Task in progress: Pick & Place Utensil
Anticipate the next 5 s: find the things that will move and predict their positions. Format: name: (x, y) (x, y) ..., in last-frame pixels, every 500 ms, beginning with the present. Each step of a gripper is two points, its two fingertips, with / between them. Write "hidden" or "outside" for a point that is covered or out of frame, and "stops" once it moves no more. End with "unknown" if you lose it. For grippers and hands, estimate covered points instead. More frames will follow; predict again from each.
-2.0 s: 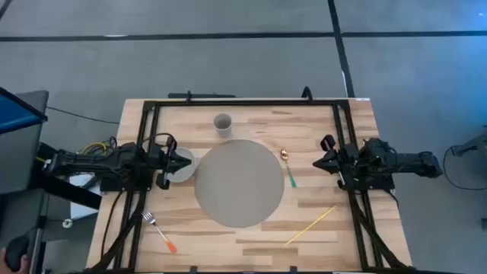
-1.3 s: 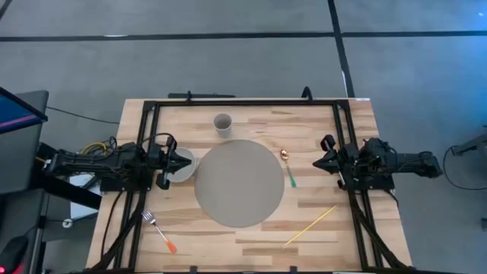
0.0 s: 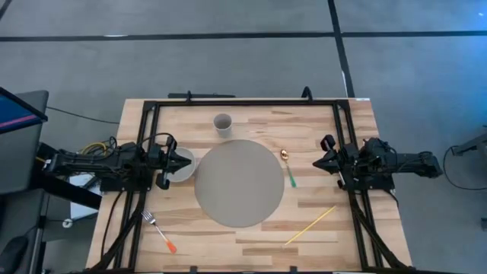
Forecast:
robot's left gripper: (191, 161)/(191, 162) (191, 161)/(191, 162) (191, 161)/(191, 162) (191, 161)/(191, 162) (191, 161)/(191, 162) (191, 161)/(191, 162) (192, 154)/(192, 155) (195, 153)/(195, 154) (197, 151)/(198, 157) (197, 146)/(198, 152) (195, 156)/(197, 161)

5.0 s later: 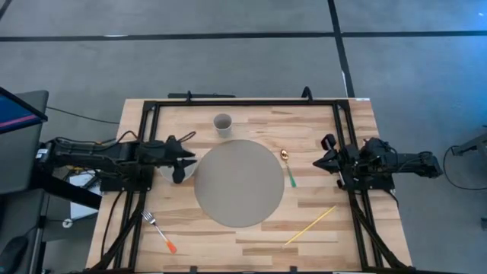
gray bowl: (178, 165) (178, 165) (181, 160) (199, 169) (222, 181) (237, 189) stops
robot's left gripper: (195, 156)/(197, 161) (189, 172)/(190, 176) (189, 172)/(190, 176) (203, 171)/(203, 172) (228, 192)/(228, 193) (230, 205)/(229, 206) (235, 199)/(232, 204) (233, 193)/(228, 203) (214, 189)/(212, 197) (207, 182)/(206, 190) (207, 182)/(206, 189)
robot's right gripper: (314, 164)/(314, 164) (317, 162)/(317, 162) (317, 162)/(317, 162) (325, 141)/(325, 139) (325, 125)/(327, 120) (314, 121)/(316, 116) (315, 116)/(318, 112) (315, 117)/(318, 113) (312, 123)/(314, 118) (280, 135)/(282, 131) (285, 168)/(287, 165)

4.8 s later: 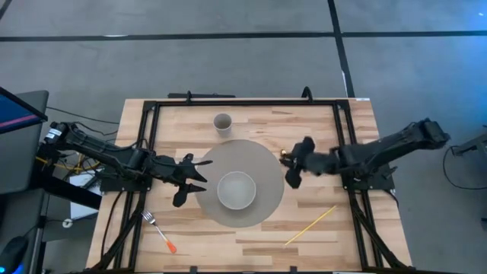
gold spoon with green handle: (288, 167) (288, 167) (288, 167) (288, 167) (273, 177) (258, 187) (247, 195) hidden hidden hidden hidden
robot's left gripper: (207, 182)/(206, 189) (207, 182)/(206, 189) (207, 182)/(206, 189) (207, 182)/(206, 189) (207, 182)/(206, 189) (207, 182)/(206, 189) (208, 182)/(206, 189) (220, 188)/(219, 193) (222, 189)/(222, 189) stops
robot's right gripper: (279, 161)/(281, 157) (287, 173)/(290, 170) (286, 172)/(289, 170) (288, 170)/(290, 169) (287, 172)/(287, 172) (257, 185)/(257, 185) (251, 200)/(251, 200) (250, 197)/(250, 197) (251, 196)/(251, 196) stops

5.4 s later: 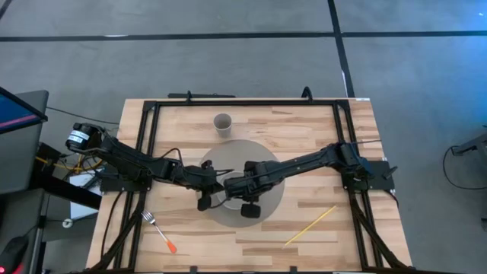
fork with orange handle: (159, 231) (159, 231) (159, 231) (159, 231) (159, 231) (159, 231) (159, 231) (159, 231) (164, 227) (181, 215) (187, 204)
robot's left gripper: (225, 189)/(225, 190) (223, 187)/(223, 187) (211, 191)/(211, 191) (188, 230)/(188, 230) (160, 247)/(160, 249) (163, 242)/(164, 244) (165, 238)/(165, 238) (168, 233)/(167, 237) (165, 235)/(164, 237) (188, 212)/(187, 215) (196, 201)/(196, 204)
robot's right gripper: (248, 195)/(248, 191) (260, 198)/(259, 194) (265, 194)/(264, 190) (260, 180)/(259, 177) (259, 178)/(258, 174) (255, 175)/(255, 172) (253, 169)/(253, 165) stops

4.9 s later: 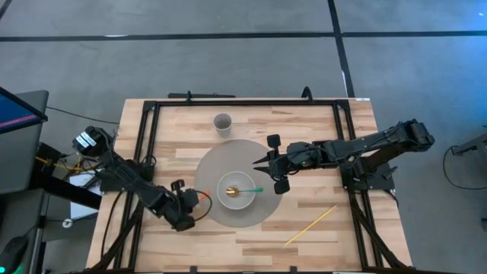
fork with orange handle: (187, 204) (186, 205) (185, 205) (185, 205) (186, 205) (188, 205) (189, 205) (190, 205) (191, 204) (194, 202) (210, 172)
robot's left gripper: (195, 203)/(195, 206) (195, 202)/(196, 205) (194, 201)/(194, 204) (190, 198)/(191, 201) (192, 201)/(192, 203) (193, 201)/(193, 202) (196, 198)/(196, 198) (193, 201)/(194, 205) (194, 202)/(195, 203) (200, 201)/(200, 201) (213, 169)/(214, 169)
robot's right gripper: (253, 169)/(253, 165) (253, 169)/(253, 165) (253, 169)/(253, 165) (253, 169)/(253, 165) (255, 169)/(254, 165) (255, 169)/(254, 165) (261, 169)/(260, 165) (261, 171)/(261, 167) stops

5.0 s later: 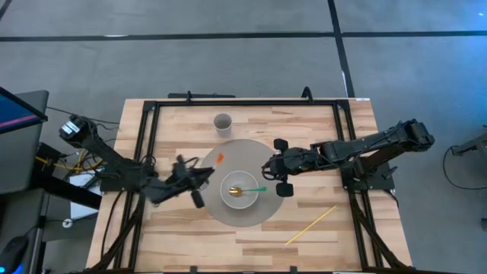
fork with orange handle: (210, 172) (238, 170) (242, 173) (245, 176) (244, 176) (244, 176) (244, 176) (246, 180) (248, 185) stops
robot's left gripper: (213, 169)/(214, 169) (242, 167)/(242, 167) (248, 171)/(249, 171) (248, 173)/(248, 174) (246, 173)/(247, 174) (246, 174)/(246, 174) (247, 177)/(248, 179) (248, 178)/(249, 182) (247, 177)/(249, 181) (239, 172)/(241, 175) (228, 162)/(229, 166)
robot's right gripper: (262, 173)/(262, 169) (267, 173)/(267, 169) (265, 170)/(265, 167) (260, 175)/(260, 172) (257, 176)/(257, 173) (255, 181)/(254, 178) (254, 181)/(253, 178) (255, 181)/(254, 178) (261, 181)/(260, 178) (269, 182)/(268, 179) (272, 180)/(272, 177)

